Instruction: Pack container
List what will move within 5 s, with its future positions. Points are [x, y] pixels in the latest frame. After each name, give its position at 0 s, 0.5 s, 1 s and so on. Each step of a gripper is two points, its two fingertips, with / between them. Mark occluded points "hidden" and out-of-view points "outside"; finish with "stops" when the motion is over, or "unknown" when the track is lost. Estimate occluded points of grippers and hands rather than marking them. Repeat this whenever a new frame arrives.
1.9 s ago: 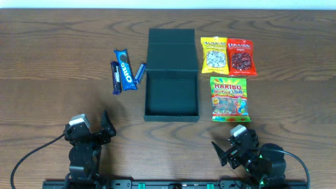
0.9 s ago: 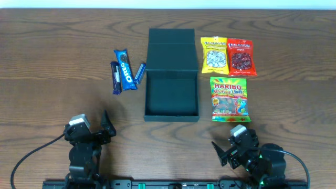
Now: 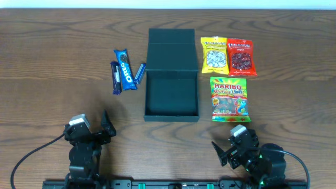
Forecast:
green Haribo bag: [229, 99] [229, 99] [229, 99] [229, 99] [229, 99] [229, 99] [230, 98] [230, 97] [218, 94] [197, 92] [176, 89]
right gripper: [212, 142]/[230, 132] [209, 140]/[231, 128] [209, 131]/[226, 125] [214, 119]/[228, 114] [217, 108]/[234, 106] [218, 98]/[240, 99] [220, 94]/[241, 96] [222, 95]/[237, 96] [213, 95]/[224, 94] [196, 94]/[204, 90] [179, 94]/[183, 86]

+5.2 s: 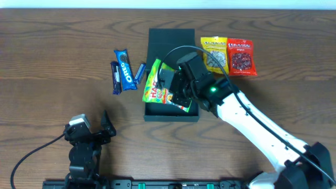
green Haribo bag: [168, 88] [170, 94] [170, 99] stops
left gripper: [106, 110]/[87, 118] [106, 110]/[87, 118] [106, 110]/[87, 118] [106, 110]/[87, 118] [107, 100]/[84, 108] [111, 81]/[86, 87] [119, 47]/[96, 49] [131, 46]/[109, 48] [135, 47]/[114, 50] [134, 51]/[115, 53] [127, 54]/[117, 55]
right gripper: [172, 93]/[175, 84] [173, 99]/[177, 88] [169, 105]/[177, 90] [177, 98]/[182, 83] [187, 77]/[201, 70] [194, 62]/[214, 60] [197, 57]/[219, 53] [199, 61]/[221, 57] [200, 65]/[222, 60] stops

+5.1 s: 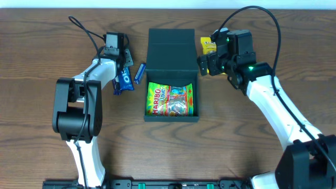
blue Oreo pack: [123, 71] [139, 68] [155, 68] [173, 79] [174, 82] [172, 82] stops
red candy bag: hidden hidden [242, 57] [242, 57] [242, 57] [242, 57] [242, 57] [242, 56] [243, 54] [226, 56] [209, 63]
left gripper: [125, 54]/[118, 55] [144, 59]/[136, 57] [162, 66]/[155, 61] [175, 83]/[175, 74] [171, 75]/[165, 66] [163, 60]/[148, 53] [142, 48]/[121, 45] [125, 42]/[101, 43] [125, 43]/[101, 44] [116, 37]/[92, 39] [108, 32]/[85, 36]
right gripper: [201, 65]/[222, 61] [213, 58]/[235, 58] [224, 53]/[247, 56] [229, 53]/[252, 55] [230, 51]/[252, 54] [230, 49]/[252, 53] [227, 52]/[249, 55] [228, 55]/[246, 58] [236, 55]/[246, 57] [221, 58]/[230, 58] [204, 66]/[212, 64]

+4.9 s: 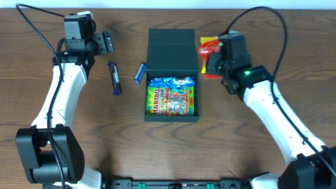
red candy bag: [213, 58] [190, 83] [183, 94] [181, 97] stops
yellow candy bag: [215, 55] [215, 55] [215, 55] [215, 55] [215, 55] [215, 55] [214, 53] [201, 56] [184, 61] [167, 66] [159, 80]
right gripper: [209, 61]/[217, 60] [184, 85]/[193, 82] [175, 93]/[187, 90] [184, 77]/[200, 74] [202, 55]/[220, 54] [207, 56]/[224, 57] [209, 57]/[220, 58] [197, 62]/[207, 62] [183, 68]/[192, 67] [169, 74]/[177, 72] [161, 86]/[169, 83]

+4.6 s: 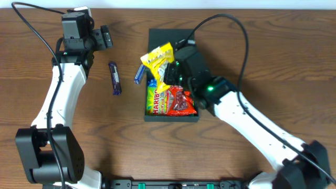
yellow candy bag: [163, 67] [158, 83] [158, 91] [158, 86] [159, 80] [161, 90] [158, 93] stops
right gripper: [166, 75]/[174, 74] [160, 88]/[167, 86] [159, 96]/[166, 93] [158, 95]/[166, 92] [159, 90]/[167, 88] [160, 94]/[167, 92] [156, 93]/[167, 92] [152, 88]/[169, 88] [151, 88]/[165, 85] [152, 89]/[164, 86] [152, 83]/[165, 80]

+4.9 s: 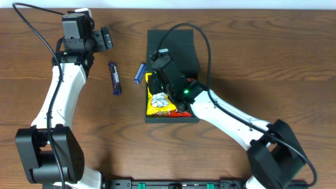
dark blue chocolate bar: [115, 78] [115, 78] [115, 78] [115, 78] [115, 78] [114, 79] [109, 80] [108, 80] [108, 80] [108, 80] [112, 78]
left gripper: [107, 30]/[83, 33] [109, 33]/[85, 36] [110, 35]/[86, 38] [113, 42]/[90, 45] [120, 62]/[99, 64] [117, 71]/[104, 72] [111, 69]/[104, 70] [111, 59]/[98, 61] [115, 63]/[99, 65] [113, 69]/[103, 71] [114, 68]/[108, 69]
right gripper: [150, 86]/[163, 82] [160, 74]/[174, 72] [169, 63]/[185, 61] [178, 53]/[195, 53] [186, 51]/[204, 51] [186, 51]/[204, 51] [191, 48]/[209, 49] [207, 41]/[226, 44] [207, 43]/[226, 46] [207, 44]/[226, 47] [210, 43]/[229, 46]

